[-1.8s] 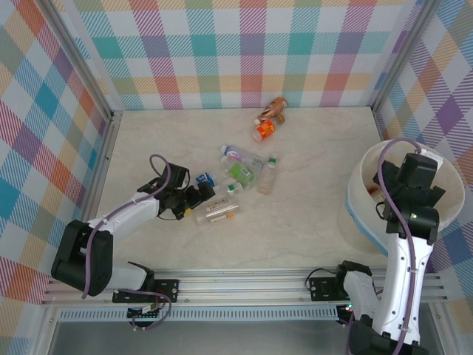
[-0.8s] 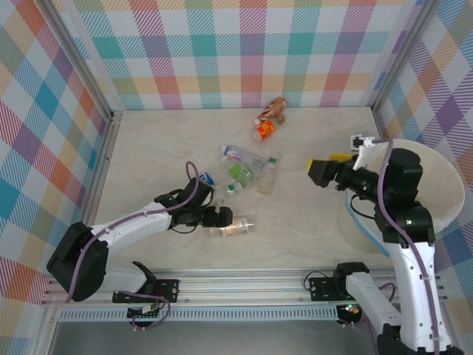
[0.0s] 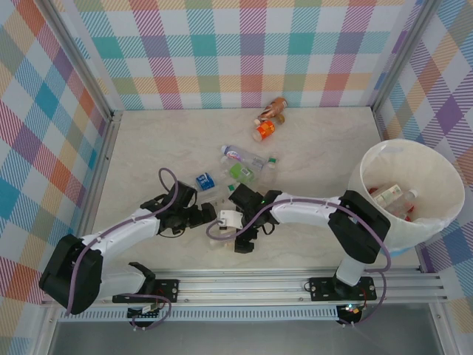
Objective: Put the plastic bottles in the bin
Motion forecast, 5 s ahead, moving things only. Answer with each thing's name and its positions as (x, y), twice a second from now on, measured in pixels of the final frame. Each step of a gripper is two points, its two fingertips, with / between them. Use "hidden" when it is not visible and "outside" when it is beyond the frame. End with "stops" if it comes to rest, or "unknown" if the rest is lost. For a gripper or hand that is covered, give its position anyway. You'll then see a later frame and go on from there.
clear bottle with white and orange label: (230, 236) (232, 236) (236, 224) (260, 181) (288, 132) (346, 124) (387, 134) (382, 159) (377, 183) (372, 193) (372, 195)
left gripper: (206, 215)/(192, 203) (197, 212)/(182, 198) (186, 195)/(166, 186) (191, 184)/(170, 175) (198, 180)/(177, 170) (200, 182)/(180, 172) (204, 186)/(186, 174) (211, 190)/(194, 177) (218, 195)/(202, 181) (224, 207)/(209, 192) (225, 209)/(212, 198)
right gripper: (233, 243)/(231, 224) (231, 244)/(231, 228) (234, 233)/(235, 216) (251, 196)/(262, 180) (279, 152)/(296, 141) (332, 138)/(353, 132) (372, 147)/(393, 142) (368, 162)/(391, 157) (364, 177)/(388, 172) (357, 164)/(388, 162) (347, 156)/(380, 158)

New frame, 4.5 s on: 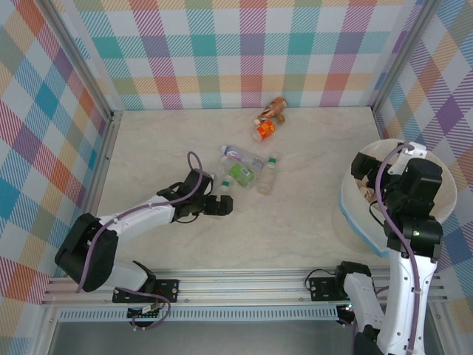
clear bottle with green neck band: (220, 197) hidden hidden (233, 188) (243, 177) (250, 174) (275, 172) (300, 170) (350, 161) hidden hidden
left gripper: (224, 207)/(208, 192) (225, 209)/(212, 198) (227, 207)/(214, 199) (237, 198)/(224, 192) (243, 190)/(229, 183) (245, 189)/(231, 182) (248, 189)/(229, 179) (250, 189)/(226, 176) stops
right gripper: (358, 164)/(389, 163) (348, 157)/(380, 159) (320, 163)/(343, 158) (277, 165)/(297, 158) (262, 153)/(278, 151) (251, 149)/(265, 156) (277, 149)/(292, 155) (303, 149)/(318, 154) (362, 145)/(387, 150) (392, 148)/(411, 155) (392, 166)/(414, 172)

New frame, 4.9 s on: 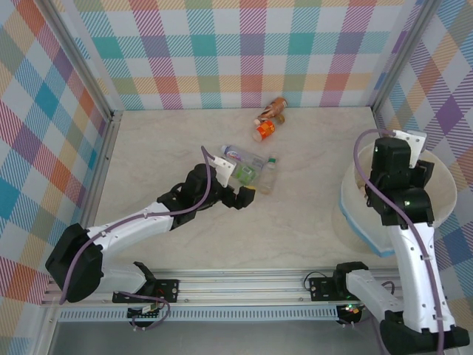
tea bottle with beige label and green neck: (268, 175) (268, 175) (268, 175) (268, 175) (268, 175) (268, 175) (269, 176) (276, 175) (280, 165) (284, 155) (306, 144)
left gripper: (252, 187)/(227, 174) (251, 185)/(226, 172) (241, 182)/(217, 170) (229, 179)/(206, 169) (217, 176)/(195, 167) (205, 178)/(184, 170) stops
right gripper: (392, 164)/(414, 170) (392, 179)/(417, 183) (352, 176)/(376, 177) (301, 169)/(323, 165) (251, 161)/(271, 154) (252, 174)/(273, 165) (260, 176)/(281, 171) (267, 176)/(285, 173) (271, 170)/(289, 167) (276, 163)/(293, 160) (298, 155)/(316, 152)

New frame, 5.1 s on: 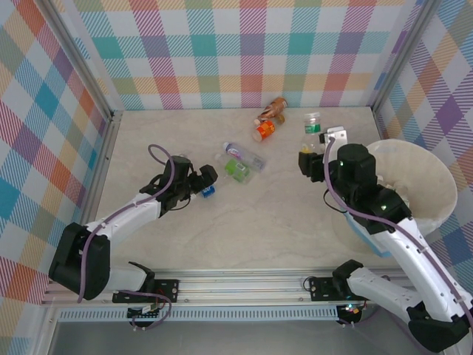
tea bottle with beige label and green neck: (311, 141) (372, 141) hidden hidden hidden hidden hidden hidden (400, 188) stops
clear bottle with blue label: (211, 188) (213, 191) (217, 197) (220, 202) (222, 201) (222, 198) (226, 193) (229, 188) (233, 183) (248, 172) (257, 171)
left gripper: (207, 181)/(187, 172) (208, 182)/(188, 173) (209, 187)/(190, 176) (214, 198)/(197, 185) (221, 209)/(207, 195) (225, 212)/(211, 205) (229, 209)/(214, 202) (232, 205)/(217, 198) (235, 201)/(220, 195) (248, 191)/(232, 183) (258, 193)/(240, 183)
right gripper: (303, 153)/(321, 151) (357, 152)/(378, 152) (386, 178)/(406, 178) (378, 177)/(408, 178) (364, 168)/(395, 166) (321, 156)/(350, 155) (307, 156)/(333, 155) (293, 156)/(316, 154) (279, 156)/(299, 154) (258, 159)/(277, 155) (249, 158)/(267, 159)

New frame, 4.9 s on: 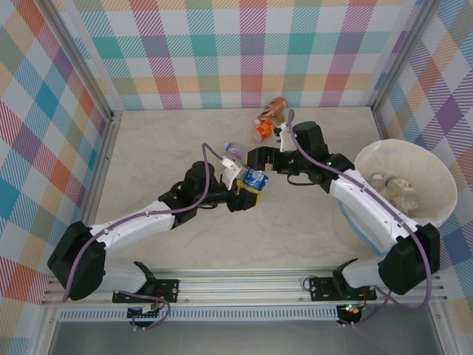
clear bottle with blue label: (256, 172) (262, 169) (303, 163) (347, 153) (380, 153) (382, 168) (375, 174) (371, 177) stops
left gripper: (256, 192)/(240, 183) (263, 195)/(241, 179) (256, 189)/(233, 178) (251, 186)/(227, 176) (248, 184)/(223, 176) (241, 181)/(216, 175) (233, 179)/(208, 173) (224, 176)/(200, 172) (212, 176)/(188, 173) (201, 178)/(178, 176) (197, 178)/(175, 176)
right gripper: (248, 158)/(266, 158) (253, 156)/(271, 160) (294, 150)/(313, 154) (339, 140)/(359, 146) (373, 140)/(394, 146) (381, 155)/(405, 159) (385, 159)/(413, 164) (381, 157)/(411, 162) (323, 153)/(349, 152) (250, 164)/(267, 154) (228, 174)/(243, 159)

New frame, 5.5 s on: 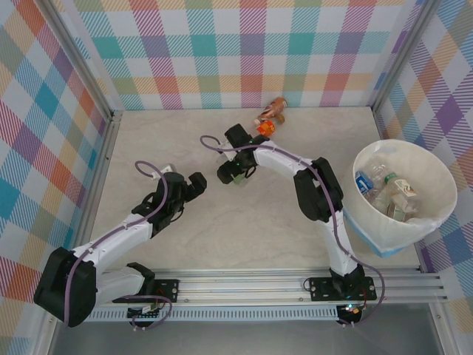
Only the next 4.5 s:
clear bottle with green label: (234, 168) (233, 167) (240, 157) (261, 139) (309, 130) (364, 133) (375, 135) hidden (379, 192) (379, 192)
left gripper: (197, 179)/(175, 177) (198, 180)/(176, 177) (199, 181)/(177, 177) (201, 181)/(178, 177) (204, 180)/(183, 174) (205, 180)/(184, 174) (205, 180)/(184, 173) (206, 179)/(185, 172) (206, 177)/(186, 170) (208, 175)/(188, 166)
right gripper: (225, 176)/(241, 162) (227, 175)/(240, 163) (234, 167)/(248, 154) (256, 152)/(272, 142) (301, 143)/(319, 139) (349, 145)/(370, 142) (377, 158)/(398, 157) (392, 172)/(415, 173) (383, 173)/(411, 173) (361, 164)/(390, 162)

